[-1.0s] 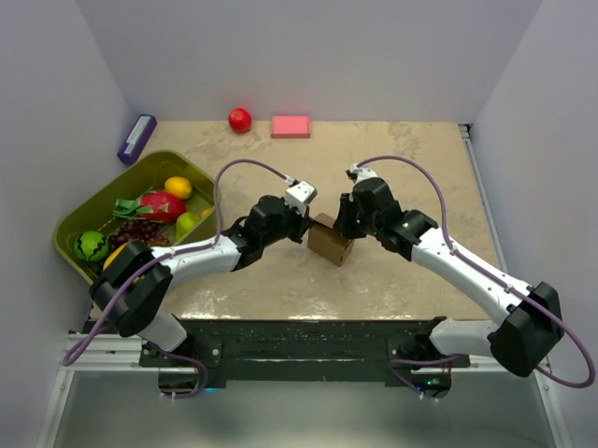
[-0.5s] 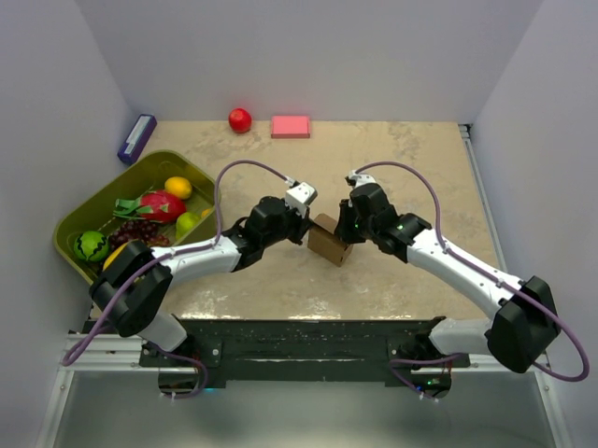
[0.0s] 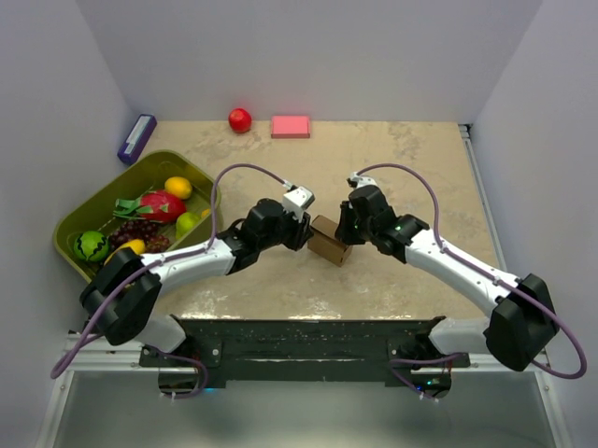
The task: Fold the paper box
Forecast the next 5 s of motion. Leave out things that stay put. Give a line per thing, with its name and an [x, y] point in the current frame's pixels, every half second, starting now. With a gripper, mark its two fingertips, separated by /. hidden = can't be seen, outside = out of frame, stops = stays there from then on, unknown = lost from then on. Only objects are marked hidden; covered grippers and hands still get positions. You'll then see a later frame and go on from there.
brown cardboard box: [331, 240] [331, 240] [330, 240] [330, 239] [330, 238] [330, 238] [330, 238] [330, 238] [330, 238] [327, 243] [326, 256]
robot's left gripper: [306, 227]/[313, 233] [304, 231]/[316, 241] [305, 216]/[315, 221] [308, 220]/[314, 224] [312, 221]/[315, 223] [312, 222]/[315, 223] [312, 222]/[315, 223] [313, 222]/[315, 223] [313, 222]/[315, 224] [306, 236]/[308, 237] [289, 252]/[306, 266]
robot's right gripper: [337, 233]/[339, 233] [336, 235]/[338, 235] [336, 236]/[338, 236] [335, 236]/[338, 236] [337, 237]/[350, 237] [349, 241]/[362, 243] [347, 244]/[358, 246] [345, 240]/[356, 243] [347, 242]/[350, 243] [345, 248]/[346, 248] [339, 256]/[359, 257]

